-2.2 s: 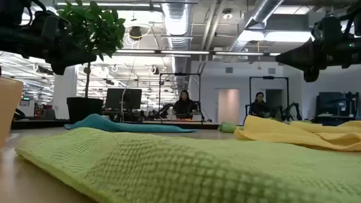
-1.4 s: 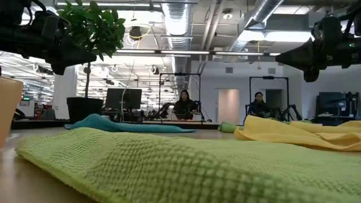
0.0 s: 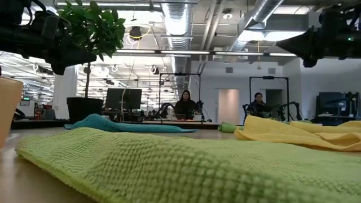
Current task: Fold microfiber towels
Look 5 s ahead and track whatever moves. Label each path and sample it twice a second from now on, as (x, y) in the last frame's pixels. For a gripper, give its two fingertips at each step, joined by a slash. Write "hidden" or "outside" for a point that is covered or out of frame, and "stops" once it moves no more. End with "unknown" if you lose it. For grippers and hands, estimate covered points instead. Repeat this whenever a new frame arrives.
robot's left gripper: (96, 60)/(96, 60) (96, 60)/(96, 60) (96, 60)/(96, 60) (96, 60)/(96, 60) (96, 60)/(96, 60) (96, 50)/(96, 50) (114, 46)/(114, 46) (140, 49)/(140, 49) (140, 50)/(140, 50) (137, 54)/(137, 54) (137, 54)/(137, 54)
robot's right gripper: (276, 44)/(276, 45) (277, 36)/(277, 37) (280, 15)/(279, 17) (284, 32)/(283, 33) (295, 28)/(293, 30) (281, 24)/(279, 27) (266, 56)/(265, 57) (283, 71)/(283, 72) (284, 73)/(287, 78) (291, 100)/(294, 105) (298, 125)/(292, 125)

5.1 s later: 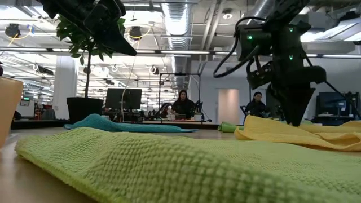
yellow microfiber towel: (305, 134) (305, 134) (305, 134) (305, 134) (305, 134) (305, 134) (305, 134) (305, 134) (306, 132) (307, 126) (303, 123)
robot's left gripper: (137, 54)/(137, 54) (136, 56)/(136, 56) (134, 57)/(134, 57) (133, 58)/(133, 58) (133, 59)/(133, 59) (133, 59)/(133, 59) (133, 59)/(133, 59) (133, 59)/(133, 59) (133, 59)/(133, 59) (135, 56)/(135, 56) (153, 64)/(153, 64)
robot's right gripper: (296, 125)/(290, 124) (294, 122)/(286, 121) (300, 125)/(291, 125) (313, 123)/(308, 122) (337, 120)/(341, 116) (354, 120)/outside outside (360, 130)/outside (348, 123)/(349, 123) (314, 90)/(314, 89) (308, 87)/(308, 87)

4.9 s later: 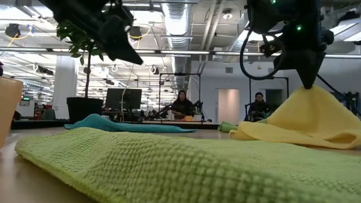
yellow microfiber towel: (303, 123) (303, 123) (302, 123) (301, 122) (301, 122) (301, 122) (301, 122) (301, 122) (292, 121) (279, 120) (265, 120)
robot's left gripper: (144, 63)/(144, 63) (181, 76)/(181, 76) (202, 88)/(203, 86) (218, 110)/(221, 109) (232, 124)/(236, 124) (228, 130)/(233, 130) (229, 133)/(234, 133) (230, 134)/(230, 134) (215, 117)/(215, 117) (206, 98)/(206, 98) (207, 97)/(207, 97)
robot's right gripper: (308, 87)/(308, 87) (308, 87)/(308, 87) (305, 87)/(305, 86) (305, 86)/(305, 85) (304, 86)/(305, 85) (305, 86)/(305, 86) (305, 86)/(306, 86) (306, 86)/(306, 86) (306, 85)/(306, 85) (297, 85)/(297, 84) (283, 89)/(284, 88)

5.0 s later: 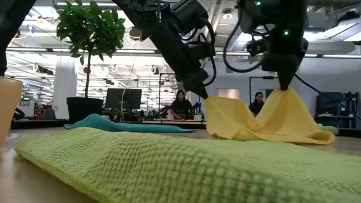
yellow microfiber towel: (265, 120) (254, 122) (244, 117) (235, 117) (234, 117) (234, 114) (219, 109) (204, 104) (196, 100) (198, 93) (207, 84)
robot's left gripper: (207, 97)/(207, 97) (203, 91)/(203, 91) (199, 78)/(199, 78) (198, 79)/(198, 79) (201, 78)/(201, 78) (203, 73)/(203, 73) (199, 51)/(199, 51) (191, 41)/(191, 41) (188, 36)/(188, 36) (179, 45)/(179, 45) (180, 38)/(180, 38)
robot's right gripper: (283, 89)/(284, 88) (276, 92)/(279, 89) (258, 85)/(259, 81) (232, 86)/(232, 81) (218, 85)/(220, 82) (220, 91)/(221, 87) (224, 93)/(225, 90) (234, 100)/(234, 96) (235, 100)/(235, 98) (240, 89)/(240, 88) (242, 56)/(243, 55)

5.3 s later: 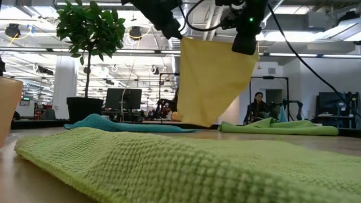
yellow microfiber towel: (212, 78) (210, 76) (211, 72) (211, 86) (212, 94) (214, 102) (214, 109) (213, 113) (213, 115) (213, 118) (214, 123)
robot's left gripper: (182, 36)/(182, 36) (181, 33)/(181, 33) (176, 31)/(176, 31) (165, 51)/(165, 51) (156, 59)/(156, 59) (140, 78)/(140, 78) (124, 100)/(124, 100) (136, 102)/(136, 102) (155, 97)/(155, 97) (165, 107)/(165, 107) (162, 110)/(164, 111)
robot's right gripper: (242, 50)/(242, 50) (244, 48)/(244, 48) (242, 39)/(242, 38) (242, 45)/(242, 45) (255, 55)/(255, 55) (263, 61)/(263, 61) (263, 90)/(263, 90) (262, 93)/(262, 93) (253, 94)/(253, 94) (250, 96)/(250, 96) (250, 101)/(251, 99)

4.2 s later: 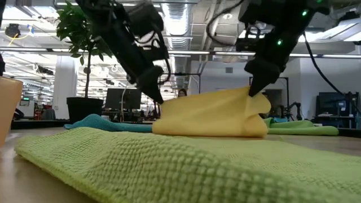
yellow microfiber towel: (213, 116) (213, 120) (214, 125) (214, 128) (214, 128) (215, 128) (216, 127) (219, 123) (223, 120) (228, 118) (236, 119)
robot's left gripper: (161, 104)/(161, 104) (166, 107)/(166, 107) (163, 112)/(166, 114) (166, 100)/(166, 102) (169, 106)/(166, 110) (170, 123)/(168, 128) (167, 132)/(165, 138) (175, 122)/(175, 122) (202, 98)/(202, 98) (216, 95)/(216, 95) (238, 94)/(238, 94)
robot's right gripper: (251, 95)/(251, 95) (250, 99)/(251, 98) (250, 102)/(252, 99) (247, 98)/(251, 94) (242, 88)/(245, 85) (241, 86)/(243, 84) (241, 86)/(243, 84) (253, 91)/(254, 88) (264, 94)/(264, 90) (266, 94)/(265, 89) (271, 92)/(269, 88)

